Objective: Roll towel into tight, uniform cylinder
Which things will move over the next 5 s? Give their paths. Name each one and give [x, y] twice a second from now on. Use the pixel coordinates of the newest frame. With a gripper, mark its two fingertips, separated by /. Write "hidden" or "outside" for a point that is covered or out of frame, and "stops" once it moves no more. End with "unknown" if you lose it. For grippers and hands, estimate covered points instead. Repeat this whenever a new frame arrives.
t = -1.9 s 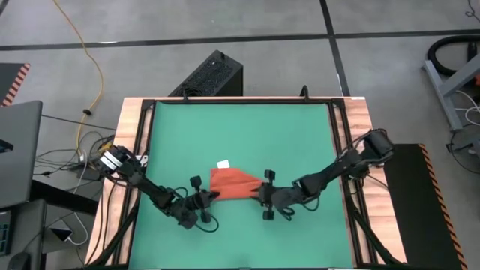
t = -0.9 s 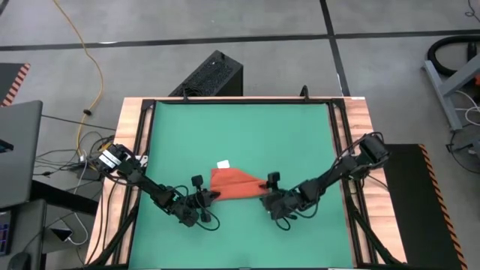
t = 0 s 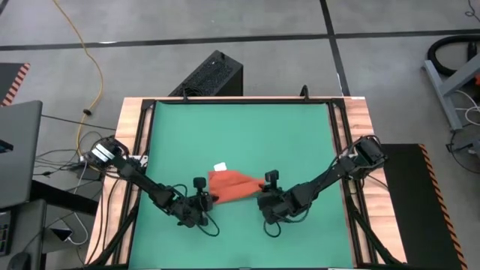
orange towel with white tag: [233, 185] [228, 183] [232, 195] [228, 195] [227, 197] [226, 208] [224, 218] [222, 220] [220, 221] [221, 218] [223, 214]
robot's left gripper: [219, 198]/[219, 198] [215, 195]/[215, 195] [209, 205]/[209, 205] [209, 200]/[209, 200] [217, 193]/[217, 193] [221, 200]/[221, 200] [212, 207]/[212, 207] [211, 210]/[211, 210] [208, 214]/[208, 214] stops
robot's right gripper: [260, 185]/[260, 185] [252, 181]/[252, 181] [255, 214]/[255, 213] [255, 197]/[255, 197] [252, 200]/[252, 200] [253, 214]/[253, 213] [255, 227]/[254, 226] [251, 223]/[250, 223] [249, 214]/[249, 214] [248, 208]/[248, 208] [248, 201]/[248, 200]

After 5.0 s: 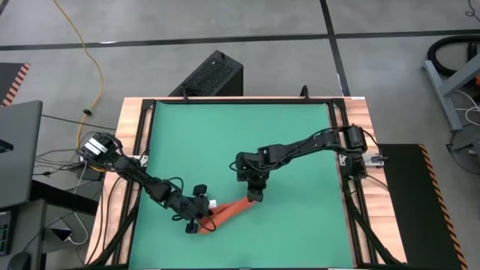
orange towel with white tag: [223, 214] [225, 211] [225, 209] [224, 208] [223, 206] [223, 205] stops
robot's right gripper: [248, 201]/[248, 200] [246, 194]/[246, 193] [245, 197]/[245, 197] [244, 195]/[244, 195] [245, 196]/[245, 196] [243, 194]/[243, 193] [245, 189]/[245, 186] [243, 197]/[242, 192] [246, 196]/[244, 188] [242, 205]/[239, 196] [247, 201]/[244, 192]

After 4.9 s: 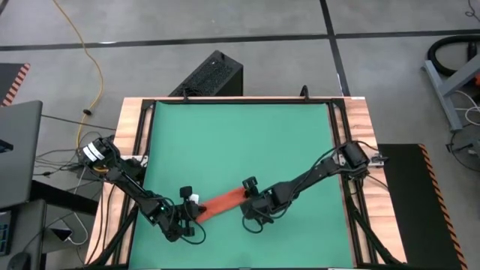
orange towel with white tag: [223, 202] [223, 201] [222, 199] [223, 201] [223, 207] [222, 211] [222, 212] [225, 207] [235, 188] [236, 179] [235, 179]
robot's left gripper: [203, 208]/[203, 208] [203, 208]/[203, 208] [203, 208]/[203, 208] [203, 209]/[203, 209] [203, 210]/[203, 210] [201, 215]/[201, 215] [201, 215]/[201, 215] [204, 215]/[204, 215] [216, 189]/[216, 189] [217, 171]/[217, 171] [217, 171]/[217, 171]
robot's right gripper: [247, 202]/[244, 194] [246, 197]/[243, 189] [243, 184]/[243, 183] [241, 186]/[241, 185] [250, 214]/[250, 212] [248, 211]/[247, 206] [235, 213]/[235, 212] [240, 204]/[240, 204] [252, 186]/[253, 185] [252, 180]/[253, 180] [252, 180]/[252, 180]

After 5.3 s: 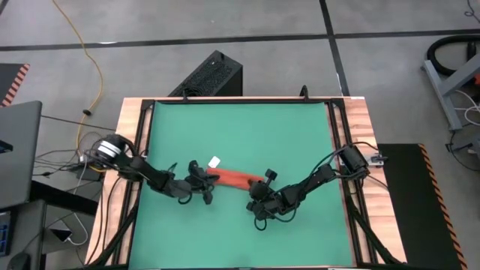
robot's left gripper: [220, 175]/[220, 175] [218, 179]/[218, 179] [218, 181]/[218, 181] [220, 182]/[220, 182] [221, 185]/[221, 185] [224, 182]/[224, 182] [218, 171]/[218, 171] [196, 160]/[196, 160] [189, 149]/[189, 149] [192, 150]/[192, 150] [182, 141]/[182, 141]
robot's right gripper: [252, 180]/[252, 180] [249, 180]/[249, 180] [253, 162]/[253, 162] [254, 183]/[254, 183] [261, 179]/[261, 179] [262, 172]/[262, 172] [261, 172]/[262, 172] [271, 165]/[271, 165] [300, 148]/[300, 148] [302, 152]/[302, 152] [302, 153]/[302, 152]

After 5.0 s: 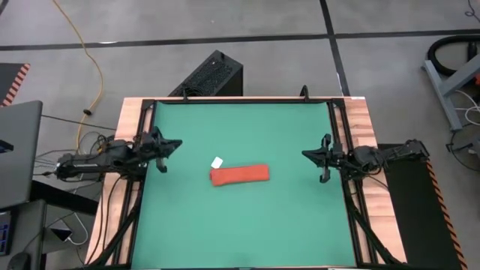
robot's left gripper: [182, 141]/[182, 141] [187, 152]/[187, 152] stops

